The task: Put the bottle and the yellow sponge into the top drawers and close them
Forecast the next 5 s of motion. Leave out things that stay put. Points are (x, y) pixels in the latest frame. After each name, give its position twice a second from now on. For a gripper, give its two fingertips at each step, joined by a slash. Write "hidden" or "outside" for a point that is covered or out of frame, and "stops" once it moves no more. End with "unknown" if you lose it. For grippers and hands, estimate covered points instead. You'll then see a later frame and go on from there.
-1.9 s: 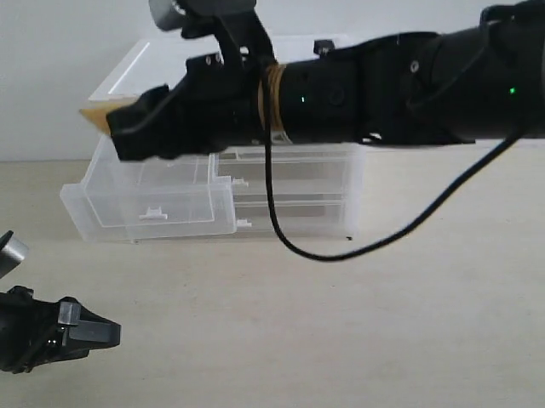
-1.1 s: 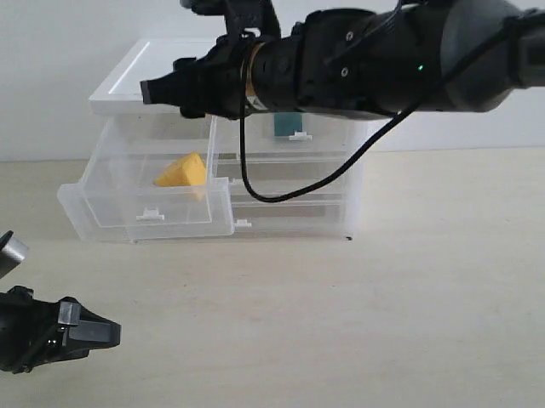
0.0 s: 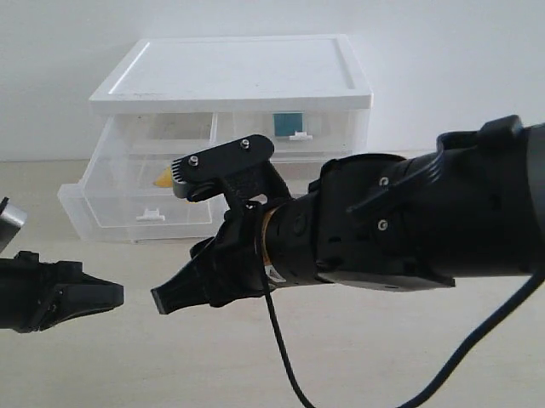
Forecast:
yellow wedge sponge: (184, 173) (181, 171) (183, 152) (187, 142) (193, 129) stops
small clear plastic drawer: (152, 183) (147, 175) (149, 158) (157, 151) (168, 139) (175, 134) stops
robot's left gripper: (116, 304)/(125, 299) (126, 259)/(128, 258) (126, 181)/(128, 180) (146, 170)/(147, 168) (131, 136)/(133, 135) (112, 137)/(114, 135) (91, 158)/(93, 157) (58, 249)/(60, 249) (68, 371)/(70, 372) (70, 377)/(72, 378) outside
robot's right gripper: (195, 270)/(228, 253) (204, 249)/(234, 236) (195, 170)/(224, 162) (202, 176)/(233, 169) (172, 147)/(201, 140) (218, 142)/(220, 141) (281, 157)/(282, 156) (407, 204)/(408, 204) (430, 200)/(431, 200) stops

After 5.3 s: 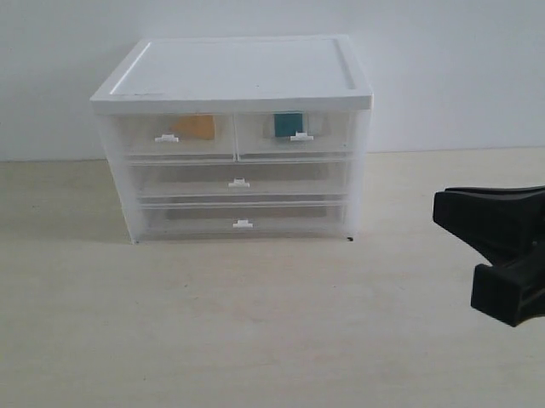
robot's right gripper: (430, 199)/(430, 199) (430, 199)/(430, 199) (430, 199)/(430, 199) (430, 199)/(430, 199) (541, 201)/(541, 201) outside outside outside outside stops

